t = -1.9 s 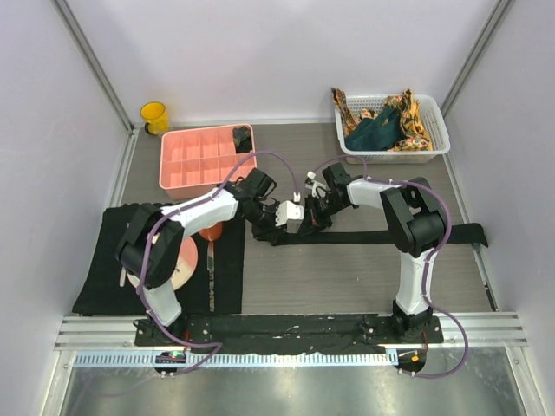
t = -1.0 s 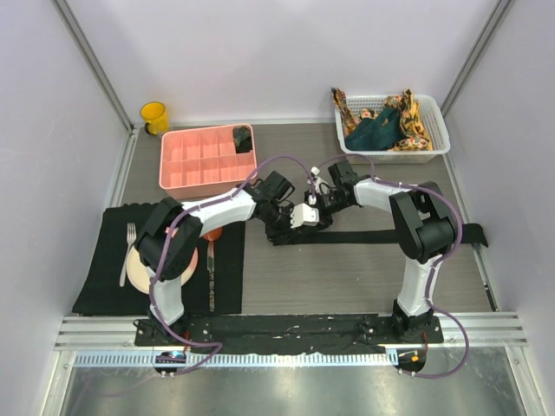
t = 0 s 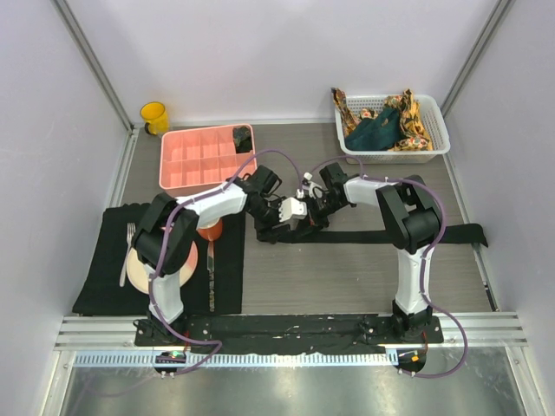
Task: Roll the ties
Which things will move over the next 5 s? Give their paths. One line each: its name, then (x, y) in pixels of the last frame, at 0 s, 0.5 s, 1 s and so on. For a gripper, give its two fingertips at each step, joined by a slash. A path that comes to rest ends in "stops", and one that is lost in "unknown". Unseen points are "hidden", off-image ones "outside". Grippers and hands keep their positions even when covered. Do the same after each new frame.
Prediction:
robot's left gripper: (275, 226)/(276, 243) (285, 229)/(285, 238) (295, 233)/(295, 241) (292, 235)/(292, 241) (292, 235)/(292, 241) (292, 235)/(292, 242) (291, 231)/(292, 245) (286, 227)/(288, 243) (296, 232)/(297, 239) stops

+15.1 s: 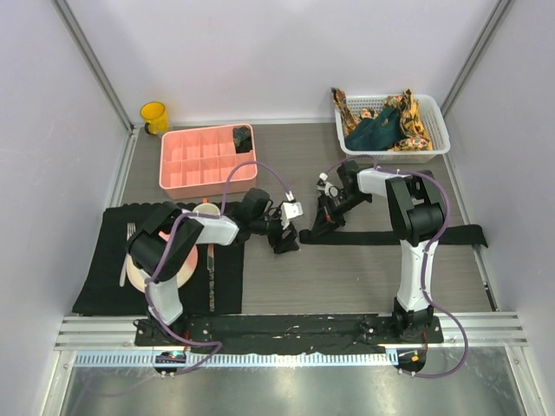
robot's left gripper: (295, 229)/(299, 248) (306, 233)/(308, 240) (305, 235)/(306, 241) (304, 235)/(305, 241) (303, 235)/(304, 241) (302, 233)/(305, 245) (292, 229)/(298, 248) (308, 237)/(309, 245) (307, 236)/(308, 243) (306, 236)/(308, 243) (302, 229)/(306, 249)

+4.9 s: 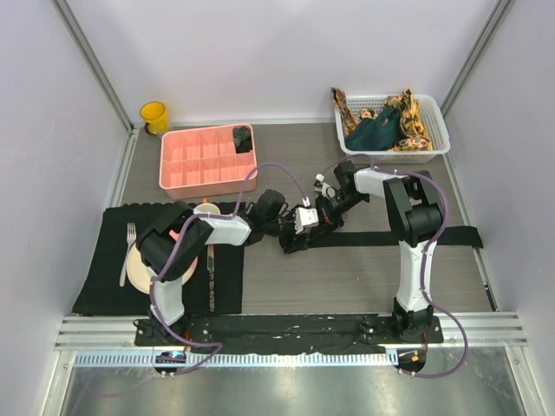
robot's left gripper: (304, 230)/(307, 248) (300, 233)/(302, 249) (303, 239)/(305, 250) (310, 238)/(312, 247) (312, 238)/(314, 246) (317, 235)/(318, 242) (316, 235)/(318, 242) (316, 235)/(318, 242) (293, 230)/(301, 254) (299, 204)/(309, 232) (296, 236)/(304, 257)
robot's right gripper: (312, 237)/(312, 237) (314, 241)/(314, 241) (314, 241)/(314, 241) (314, 241)/(314, 241) (315, 241)/(315, 241) (319, 226)/(324, 229) (318, 231)/(324, 234) (320, 236)/(320, 236) (323, 240)/(323, 240) (312, 248)/(312, 248) (306, 250)/(306, 250)

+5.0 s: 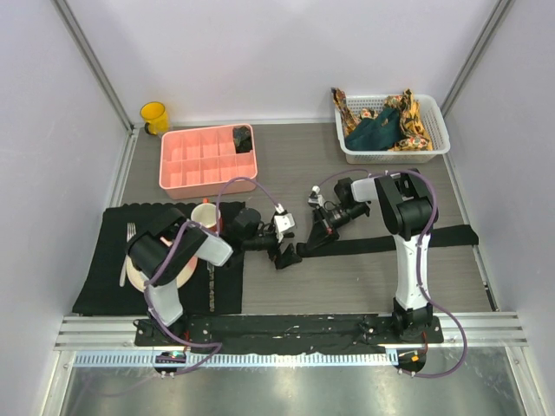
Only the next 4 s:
robot's left gripper: (294, 236)/(302, 259) (299, 244)/(302, 256) (297, 246)/(298, 250) stops
robot's right gripper: (307, 249)/(307, 249) (304, 249)/(304, 249) (305, 242)/(310, 245) (305, 236)/(311, 239) (303, 241)/(306, 243) (305, 240)/(309, 241) (309, 231)/(314, 234) (303, 243)/(306, 245) (305, 240)/(305, 240)

